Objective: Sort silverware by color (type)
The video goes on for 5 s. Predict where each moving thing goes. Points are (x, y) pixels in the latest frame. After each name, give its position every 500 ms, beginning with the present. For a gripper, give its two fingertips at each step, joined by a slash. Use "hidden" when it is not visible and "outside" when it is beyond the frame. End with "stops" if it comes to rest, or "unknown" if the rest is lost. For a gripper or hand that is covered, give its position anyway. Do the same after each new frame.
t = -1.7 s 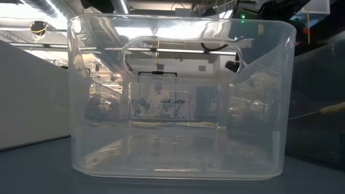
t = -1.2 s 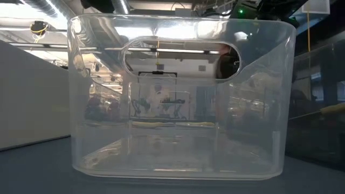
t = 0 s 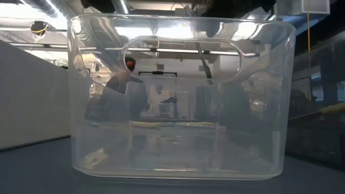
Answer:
clear plastic bin: (181, 98) (181, 98) (181, 98) (181, 98) (236, 98) (250, 98) (250, 98) (247, 98) stops
knife with teal and white handle: (196, 41) (202, 32) (205, 27) (205, 63) (208, 74) (209, 74) (209, 74) (168, 73) (151, 73) stops
robot's left gripper: (115, 17)/(115, 13) (115, 17)/(115, 13) (115, 17)/(116, 13) (116, 16)/(116, 12) (116, 16)/(117, 12) (116, 16)/(117, 12) (116, 16)/(117, 12) (116, 16)/(117, 12) (116, 16)/(117, 12) (116, 16)/(117, 12) (124, 9)/(126, 4)
robot's right gripper: (192, 24)/(191, 25) outside/(188, 1) outside (171, 3)/(170, 5) (167, 28)/(166, 30) (167, 28)/(166, 30) (167, 28)/(166, 30) (168, 24)/(166, 36) (168, 23)/(166, 36) (185, 3)/(181, 16) (238, 21)/(232, 28)

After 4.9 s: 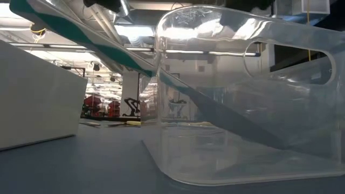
yellow-handled utensil: (139, 124) (139, 124) (139, 124) (139, 124) (139, 124) (139, 124) (139, 124) (139, 124) (145, 121) (182, 97) (219, 58)
robot's left gripper: (121, 11)/(123, 7) (128, 11)/(131, 4) (144, 36)/(148, 31) (158, 72)/(158, 69) (156, 96)/(153, 96) (149, 117)/(145, 118) (145, 126)/(141, 128) (144, 127)/(142, 128) (145, 126)/(144, 127) (180, 100)/(179, 100) (230, 50)/(230, 49)
robot's right gripper: (230, 16)/(223, 25) (252, 21)/(247, 26) (253, 17)/(248, 22) (253, 18)/(248, 22) (253, 17)/(248, 22) (254, 17)/(249, 21) (254, 17)/(249, 21) (254, 17)/(249, 21) (254, 16)/(249, 21) (257, 14)/(252, 20) (271, 18)/(265, 23)

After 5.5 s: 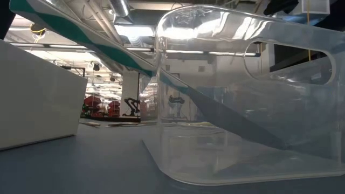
clear plastic bin: (246, 99) (246, 99) (244, 98) (236, 98) stops
knife with teal and white handle: (150, 73) (150, 73) (147, 73) (140, 70) stops
yellow-handled utensil: (258, 23) (288, 24) (298, 32) (298, 41) hidden hidden hidden hidden hidden hidden hidden
robot's left gripper: outside outside (318, 22)/(322, 19) (305, 39)/(308, 38) (304, 40)/(308, 37) (298, 38)/(305, 35) (259, 4)/outside outside (139, 13)/(138, 6) (133, 27)/(133, 22) (133, 28)/(133, 22)
robot's right gripper: (270, 9)/(267, 14) (267, 14)/(264, 19) (267, 15)/(264, 20) (267, 15)/(264, 20) (267, 15)/(264, 20) (269, 17)/(265, 22) (270, 19)/(267, 23) (271, 20)/(266, 25) (281, 47)/(272, 49) (292, 72)/(281, 73) (308, 110)/(292, 110)

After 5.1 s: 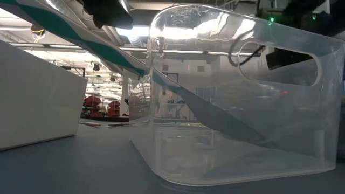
knife with teal and white handle: hidden hidden hidden hidden hidden hidden hidden hidden (227, 46) (223, 29) (218, 12)
robot's right gripper: (309, 116)/(293, 115) (316, 128)/(297, 126) (316, 138)/(297, 135) (321, 144)/(302, 141) (319, 144)/(307, 142) (310, 139)/(308, 139) (306, 138)/(304, 138) (271, 116)/(270, 115) (225, 55)/(224, 55) outside outside

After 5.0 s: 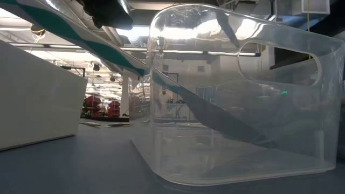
knife with teal and white handle: (218, 12) (215, 28) (208, 66) (201, 81) (195, 91) (188, 101) (186, 105) stops
robot's left gripper: (133, 29)/(133, 24) (133, 29)/(133, 24) (133, 29)/(133, 24) (133, 29)/(133, 24) (133, 29)/(133, 24) (133, 29)/(133, 24) (133, 29)/(133, 24) (133, 29)/(133, 24) (133, 31)/(135, 24) (142, 28)/(146, 21) (152, 51)/(156, 46)
robot's right gripper: outside outside (153, 21)/(153, 24) (150, 35)/(151, 37) (154, 44)/(155, 46) (153, 38)/(157, 50) (153, 38)/(157, 50) (153, 38)/(157, 50) (165, 41)/(167, 51) (181, 22)/(182, 31) (217, 14)/(215, 21)

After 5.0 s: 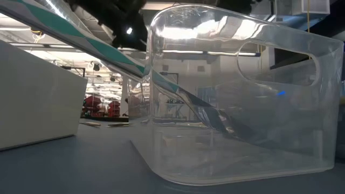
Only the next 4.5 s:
metal utensil with pale handle: (129, 124) (129, 124) (129, 124) (129, 124) (129, 124) (130, 123) (130, 121) (130, 118) (141, 110) (158, 95)
robot's left gripper: (152, 51)/(156, 46) (148, 78)/(153, 75) (133, 109)/(139, 108) (126, 121)/(132, 121) (120, 123)/(126, 124) (120, 126)/(124, 126) (121, 127)/(122, 127) (122, 123)/(123, 123) (143, 105)/(143, 104) (169, 75)/(169, 74)
robot's right gripper: (217, 14)/(215, 21) (227, 19)/(227, 24) (223, 28)/(223, 32) (224, 28)/(224, 32) (224, 28)/(224, 32) (225, 29)/(225, 33) (225, 28)/(225, 32) (225, 28)/(225, 32) (225, 28)/(225, 32) (222, 23)/(219, 28)

